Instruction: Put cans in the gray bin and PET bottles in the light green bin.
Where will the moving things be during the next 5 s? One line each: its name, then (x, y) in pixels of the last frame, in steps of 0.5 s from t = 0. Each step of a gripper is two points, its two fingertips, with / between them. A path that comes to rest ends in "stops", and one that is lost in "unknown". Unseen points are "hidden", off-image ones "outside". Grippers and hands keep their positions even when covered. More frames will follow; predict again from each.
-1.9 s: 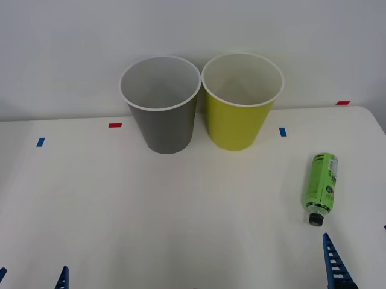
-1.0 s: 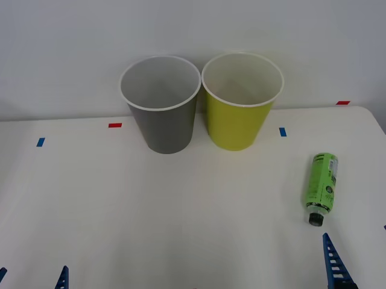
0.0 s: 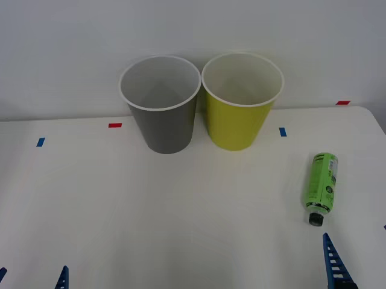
robot's right gripper: (329, 237)/(385, 229) (326, 245)/(382, 239) (329, 230)/(381, 229) (328, 207)/(372, 209) (316, 182)/(354, 187) (325, 169)/(363, 177) (330, 163)/(367, 173) (320, 170)/(357, 179) (317, 164)/(353, 173) (314, 161)/(350, 171) (314, 165)/(349, 174)

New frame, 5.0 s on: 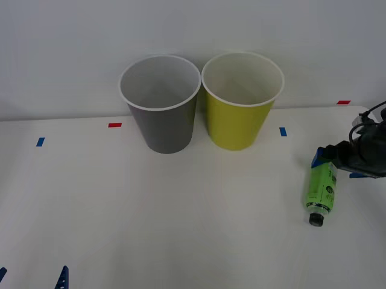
green-labeled PET bottle with black cap: (321, 187) (321, 187) (321, 187) (322, 188) (324, 188) (325, 183) (327, 177) (338, 165) (350, 133) (348, 94) (329, 62)
robot's right gripper: (314, 165)/(349, 174) (310, 170)/(346, 180) (308, 168)/(343, 179) (312, 168)/(329, 173) (319, 170)/(322, 171) (320, 165)/(323, 165) (322, 157)/(325, 158) (332, 142)/(335, 143) (344, 106)/(347, 106) (345, 68)/(348, 67) (331, 25)/(335, 24)

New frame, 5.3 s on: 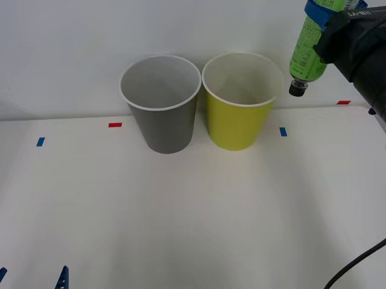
green-labeled PET bottle with black cap: (317, 40) (284, 25) (258, 25) (250, 54) (243, 82) (243, 95) (250, 99) (252, 106) (248, 103) (243, 100) (242, 104)
robot's right gripper: outside outside outside outside outside (269, 23)/(323, 13) (298, 67)/(353, 60) (314, 107)/(367, 105) (324, 148)/(382, 143) (344, 202)/outside (349, 224)/outside

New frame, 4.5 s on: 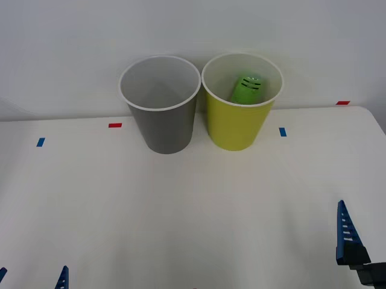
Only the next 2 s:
robot's right gripper: (344, 205)/outside (349, 225)/outside stops

